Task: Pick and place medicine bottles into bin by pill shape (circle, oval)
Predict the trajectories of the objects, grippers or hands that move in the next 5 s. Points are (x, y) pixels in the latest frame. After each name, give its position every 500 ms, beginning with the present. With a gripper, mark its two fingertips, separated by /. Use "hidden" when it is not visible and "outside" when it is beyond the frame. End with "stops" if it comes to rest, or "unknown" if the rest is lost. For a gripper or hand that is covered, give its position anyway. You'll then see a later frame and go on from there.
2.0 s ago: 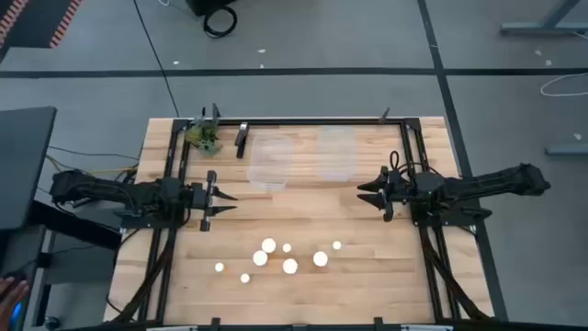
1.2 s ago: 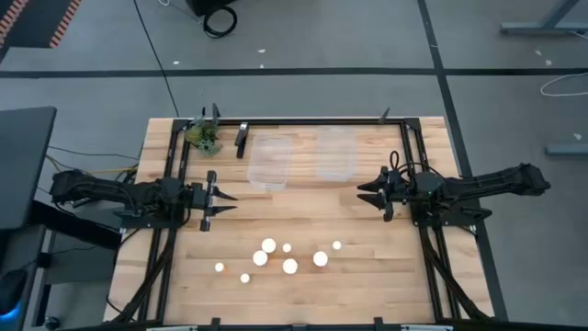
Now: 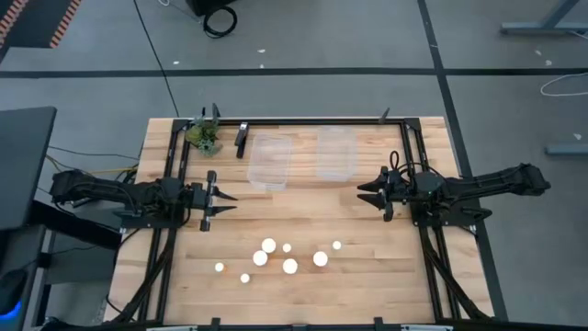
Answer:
robot's left gripper: (238, 200)/(237, 207) (238, 200)/(237, 207) (238, 201)/(237, 207) (238, 198)/(237, 204) (238, 196)/(238, 201) (245, 213)/(244, 218) (254, 227)/(254, 236) (255, 243)/(256, 255) (251, 247)/(253, 261) (253, 241)/(255, 256) (259, 245)/(263, 256)

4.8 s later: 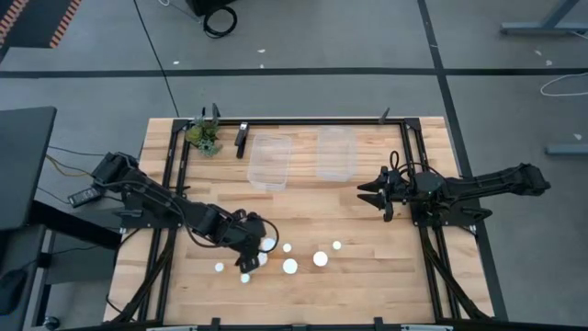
robot's left gripper: (257, 242)/(261, 254) (259, 246)/(263, 256) (256, 247)/(265, 259) (254, 247)/(266, 261) (260, 250)/(269, 261) (263, 253)/(272, 264) (253, 257)/(262, 268) (248, 261)/(260, 276) (249, 257)/(262, 273) (251, 254)/(264, 269) (253, 252)/(266, 267)

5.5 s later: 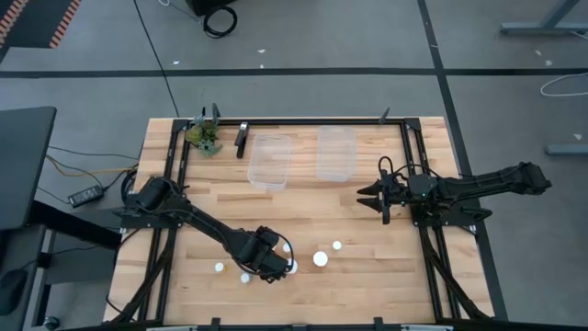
robot's left gripper: (254, 252)/(267, 265) (254, 256)/(263, 266) (243, 248)/(251, 259) (244, 230)/(251, 240) (251, 198)/(259, 208) (267, 164)/(276, 173) (272, 136)/(280, 145) (270, 132)/(279, 140) (266, 141)/(275, 148) (262, 146)/(272, 153) (261, 148)/(270, 155)

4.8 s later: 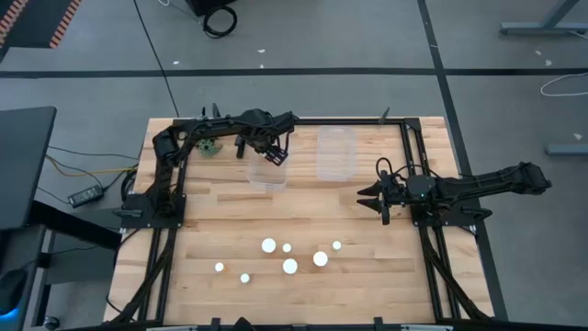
robot's left gripper: (261, 148)/(270, 155) (260, 147)/(271, 155) (258, 143)/(267, 153) (259, 141)/(266, 151) (265, 138)/(269, 147) (280, 177)/(281, 186) (271, 205)/(274, 217) (253, 228)/(255, 244) (260, 237)/(264, 257) (267, 239)/(271, 260) (270, 238)/(274, 254)

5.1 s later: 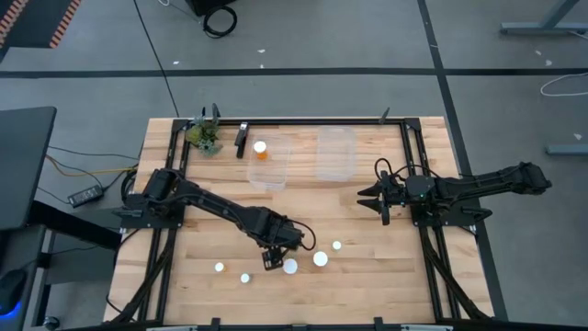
robot's left gripper: (270, 237)/(274, 253) (266, 232)/(269, 245) (276, 209)/(279, 222) (285, 181)/(289, 193) (285, 161)/(290, 172) (282, 143)/(287, 153) (282, 142)/(287, 152) (281, 142)/(286, 152) (279, 145)/(285, 156) (275, 139)/(280, 154) (279, 161)/(283, 176)

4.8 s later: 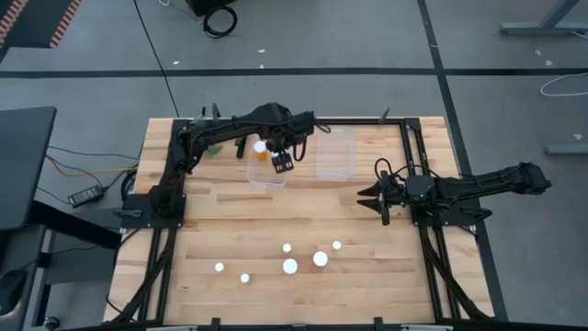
robot's left gripper: (277, 146)/(281, 161) (286, 181)/(288, 196) (312, 199)/(313, 214) (304, 221)/(303, 235) (307, 238)/(304, 255) (313, 239)/(310, 257) (317, 240)/(315, 258) (314, 241)/(312, 259) (310, 246)/(306, 265) (319, 251)/(315, 273) (326, 253)/(323, 274)

